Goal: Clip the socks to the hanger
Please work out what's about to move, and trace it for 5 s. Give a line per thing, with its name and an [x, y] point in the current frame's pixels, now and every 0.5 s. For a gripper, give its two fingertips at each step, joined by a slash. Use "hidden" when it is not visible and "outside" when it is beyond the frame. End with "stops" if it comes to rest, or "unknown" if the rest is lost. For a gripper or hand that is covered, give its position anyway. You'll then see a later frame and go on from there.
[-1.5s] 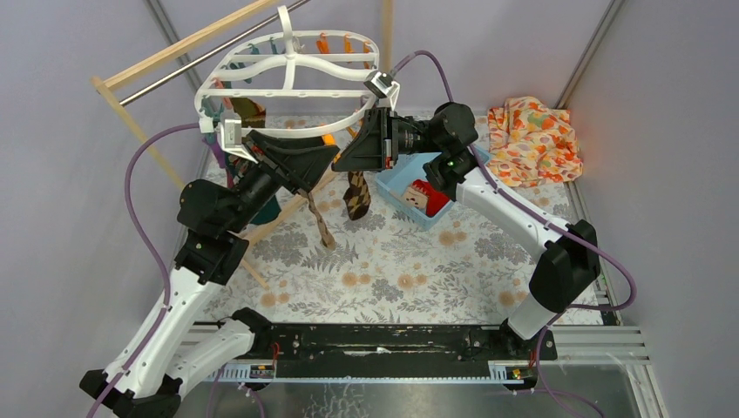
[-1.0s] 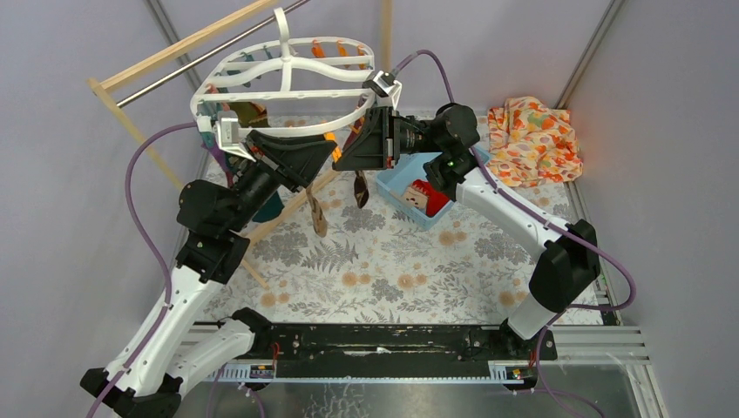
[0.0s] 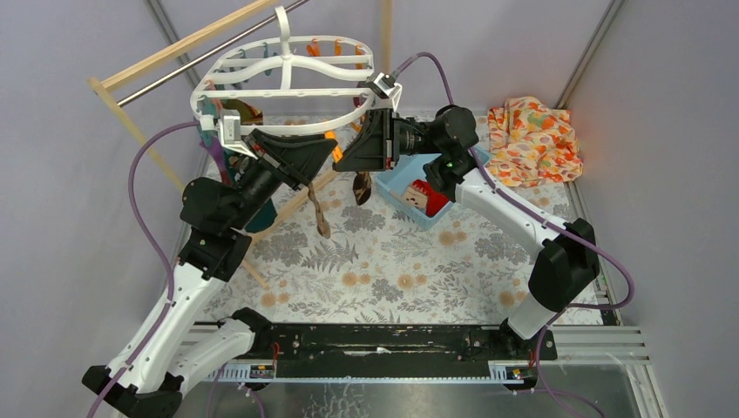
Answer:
white round clip hanger: [284, 83] [284, 81] [284, 79] [282, 74] [288, 65] [289, 63] [287, 66] [289, 71] stops
orange clip: [334, 147] [333, 151] [332, 155] [326, 160] [324, 160] [323, 159] [321, 160] [317, 164] [321, 159] [323, 154] [323, 152]
left gripper: [337, 142]/[331, 146] [335, 145]/[329, 148] [333, 147]/[327, 151] [327, 153]/[323, 156] [323, 156]/[318, 160] [321, 157]/[318, 161] [320, 158]/[316, 162] [315, 163]/[311, 166] [319, 156]/[315, 160] [322, 151]/[318, 154] [321, 150]/[317, 153]
right gripper: [333, 167]/[339, 163] [343, 176]/[349, 170] [354, 185]/[358, 176] [362, 183]/[370, 177] [390, 181]/[405, 180] [410, 173]/[428, 175] [394, 180]/[409, 183] [355, 188]/[365, 177] [333, 178]/[340, 164] [324, 170]/[331, 157] [322, 169]/[331, 157]

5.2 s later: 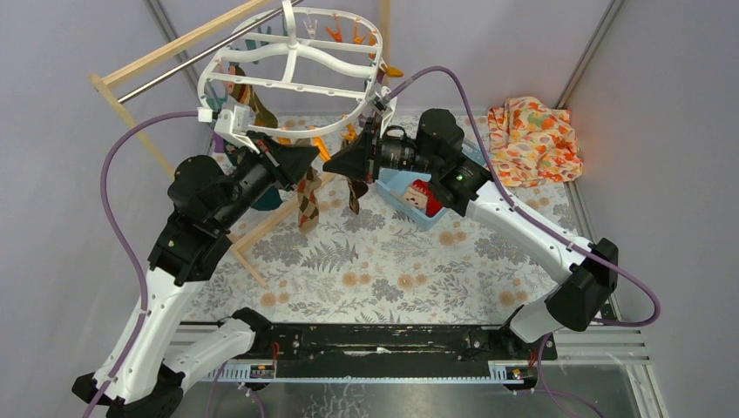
left gripper: [320, 149]/[315, 152] [320, 159]/[300, 156] [324, 159]/[299, 152] [332, 151]/[309, 140] [338, 151]/[316, 138] [335, 148]/[320, 134] [336, 146]/[323, 134] stops
right gripper: [322, 169]/[329, 161] [322, 169]/[328, 163] [323, 168]/[329, 163] [326, 166]/[330, 162] [330, 164]/[335, 160] [334, 159]/[338, 155] [334, 159]/[338, 155] [334, 160]/[338, 155] [333, 162]/[337, 157] stops

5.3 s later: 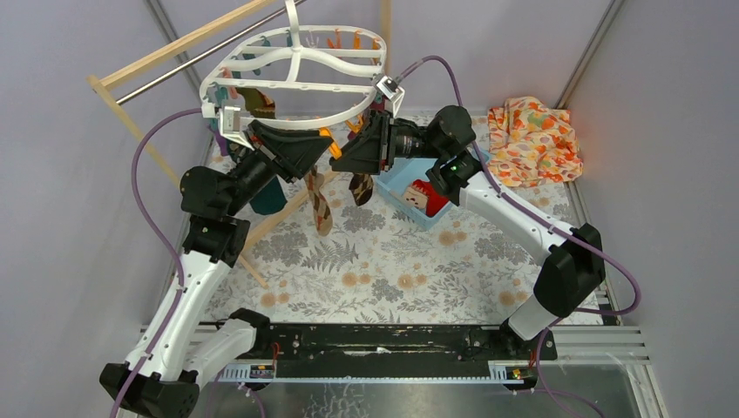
white round clip hanger: [293, 76] [297, 75] [292, 73] [286, 72] [281, 72] stops
red sock with beige cuff: [426, 197] [426, 197] [426, 197] [426, 197] [426, 197] [426, 197] [425, 192] [419, 167] [415, 168] [416, 194] [419, 203]
orange clip: [330, 143] [330, 144] [330, 152] [327, 160] [326, 163] stops
left gripper: [333, 140]/[324, 137] [331, 140]/[324, 139] [331, 146]/[326, 147] [330, 154]/[325, 157] [328, 159]/[324, 161] stops
right gripper: [331, 169]/[331, 161] [339, 181]/[342, 172] [368, 182]/[377, 179] [396, 175]/[412, 185] [414, 177]/[436, 180] [418, 182]/[438, 185] [422, 185]/[432, 187] [425, 158]/[432, 161] [422, 158]/[428, 161] [420, 184]/[426, 186] [420, 186]/[433, 188]

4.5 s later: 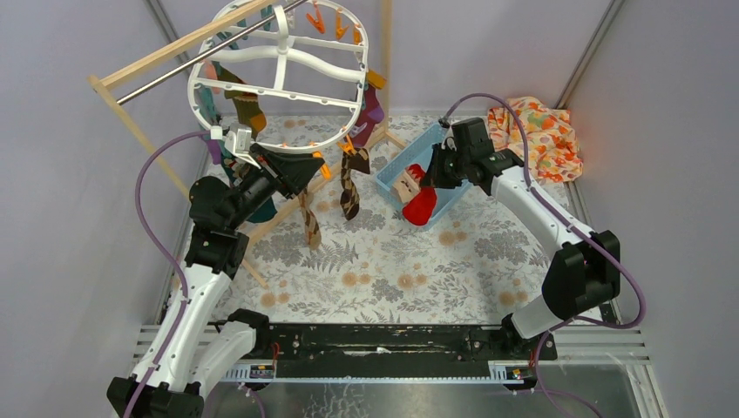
red sock with beige cuff: [416, 194] [419, 203] [423, 212] stops
right gripper: [420, 184]/[426, 186] [420, 186]/[433, 188] [419, 188]/[440, 190] [414, 177]/[435, 179] [399, 185]/[420, 186] [396, 192]/[412, 193] [401, 194]/[406, 194] [401, 191]/[410, 190] [400, 186]/[415, 186] [400, 192]/[413, 192] [400, 195]/[411, 196]

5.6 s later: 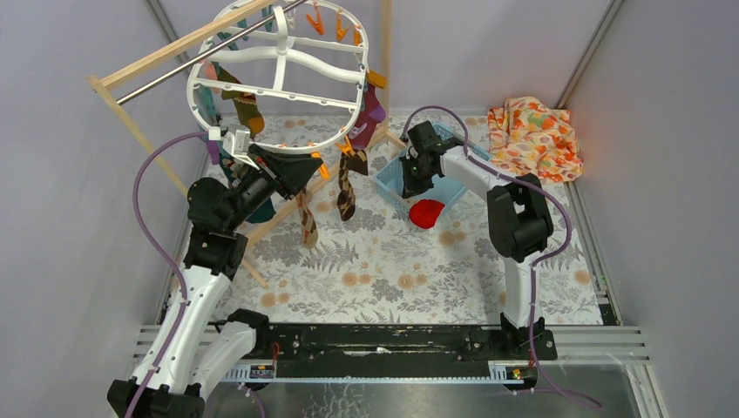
red sock with beige cuff: [423, 211] [435, 174] [455, 120] [440, 173] [424, 219] [422, 216] [421, 213] [419, 211] [416, 209] stops
right gripper: [403, 197]/[406, 197] [419, 162]/[424, 162] [437, 113]/[444, 116] [418, 173]/[429, 176] [401, 232]/[415, 235] [416, 239]/[425, 244] [420, 239]/[427, 247] [412, 232]/[418, 242] [407, 228]/[413, 236] [404, 222]/[408, 226] [400, 211]/[403, 213]

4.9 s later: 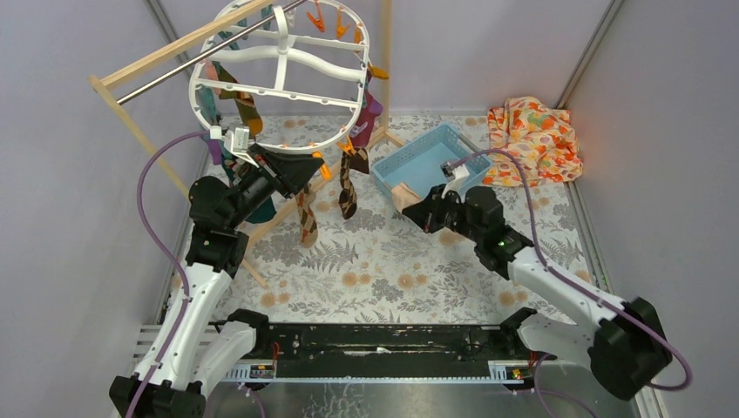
white round clip hanger: [281, 72] [296, 73] stops
red sock with beige cuff: [415, 206] [389, 214] [364, 205] [358, 210] [358, 203] [356, 201] [354, 198] [361, 199] [349, 195] [348, 195] [355, 193]
right gripper: [402, 211]/[405, 214] [388, 206]/[390, 209] [359, 207]/[362, 210] [353, 203]/[355, 206] [351, 196]/[354, 199] [347, 190]/[349, 194] [341, 187]/[343, 190] [342, 183]/[345, 187] [337, 184]/[339, 187] stops

